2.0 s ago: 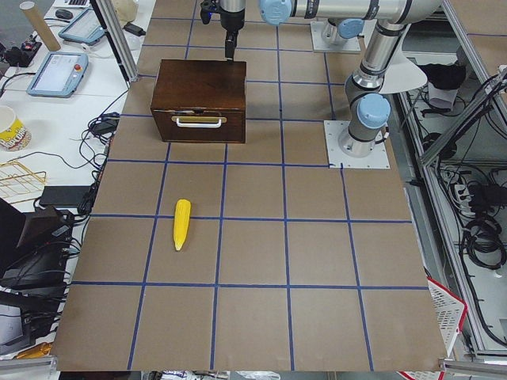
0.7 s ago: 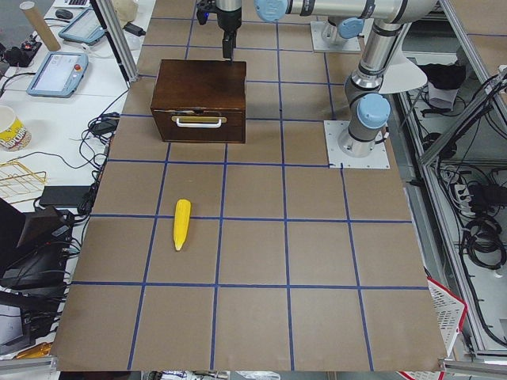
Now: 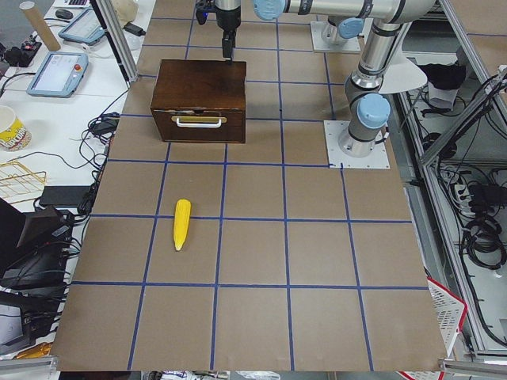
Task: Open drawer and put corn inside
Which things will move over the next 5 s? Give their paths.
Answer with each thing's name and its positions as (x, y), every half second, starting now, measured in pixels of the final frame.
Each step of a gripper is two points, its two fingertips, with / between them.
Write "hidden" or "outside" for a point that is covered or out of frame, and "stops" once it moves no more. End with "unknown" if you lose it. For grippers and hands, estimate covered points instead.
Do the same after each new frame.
robot's left gripper: (229, 65)/(232, 49) (227, 66)/(230, 49) (218, 92)/(219, 73) (209, 130)/(211, 107) (195, 143)/(198, 119) (193, 143)/(195, 120) (196, 141)/(196, 119) (198, 145)/(198, 123) stops

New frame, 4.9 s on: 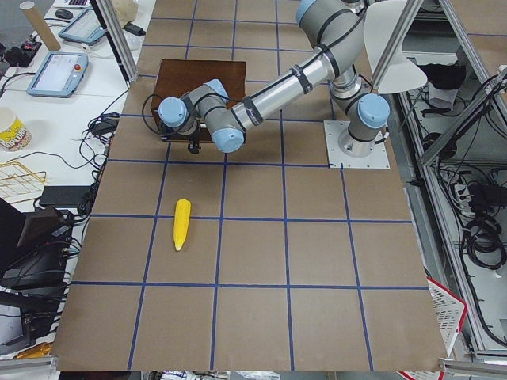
wooden drawer with white handle: (200, 113) (200, 114) (200, 115) (199, 118) (199, 122) (199, 126) (199, 130) (198, 134) stops
robot's left gripper: (199, 147)/(199, 125) (200, 150)/(200, 128) (199, 152)/(200, 130) (199, 154)/(199, 132) (199, 159)/(199, 137) (199, 164)/(199, 142) (198, 169)/(198, 147) (199, 174)/(199, 152) (198, 176)/(198, 154) (197, 176)/(197, 153) (187, 180)/(191, 157)

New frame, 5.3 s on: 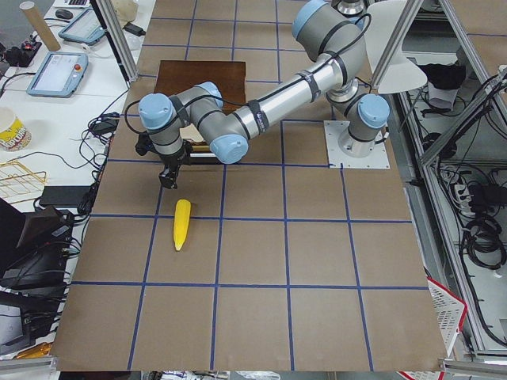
yellow corn cob: (181, 224) (181, 224) (181, 224) (181, 224) (181, 224) (180, 224) (179, 225) (178, 224) (178, 221) (178, 206) (179, 192)
robot's left gripper: (176, 186)/(188, 165) (166, 200)/(188, 186) (163, 208)/(189, 205) (165, 213)/(189, 217) (172, 215)/(195, 218) (170, 218)/(193, 221) (171, 219)/(190, 221) (176, 221)/(184, 222) (179, 222)/(181, 222) (176, 214)/(177, 215) (176, 195)/(177, 195)

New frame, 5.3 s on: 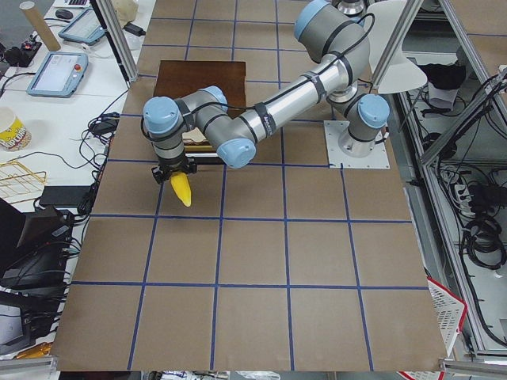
yellow corn cob: (179, 183) (183, 160) (187, 138) (190, 132) (193, 127) (195, 123) (197, 132) stops
robot's left gripper: (178, 181)/(179, 180) (179, 158)/(180, 158) (184, 144)/(185, 143) (188, 131)/(188, 130) (191, 130)/(191, 129) (192, 131)/(193, 130) (191, 135)/(193, 125) (190, 135)/(193, 119) (193, 124)/(197, 108) (206, 89)/(210, 74) (231, 63)/(235, 47)

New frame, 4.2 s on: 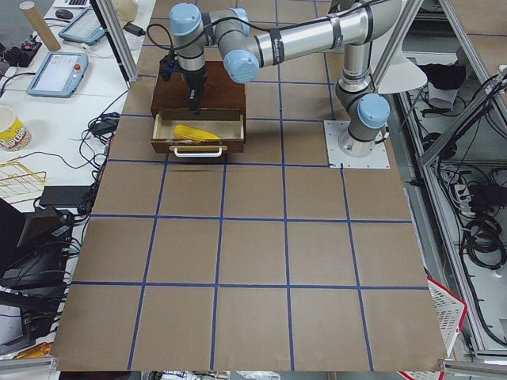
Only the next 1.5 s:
robot's left gripper: (198, 113)/(202, 97) (214, 73)/(219, 58) (240, 61)/(243, 45) (241, 61)/(242, 44)

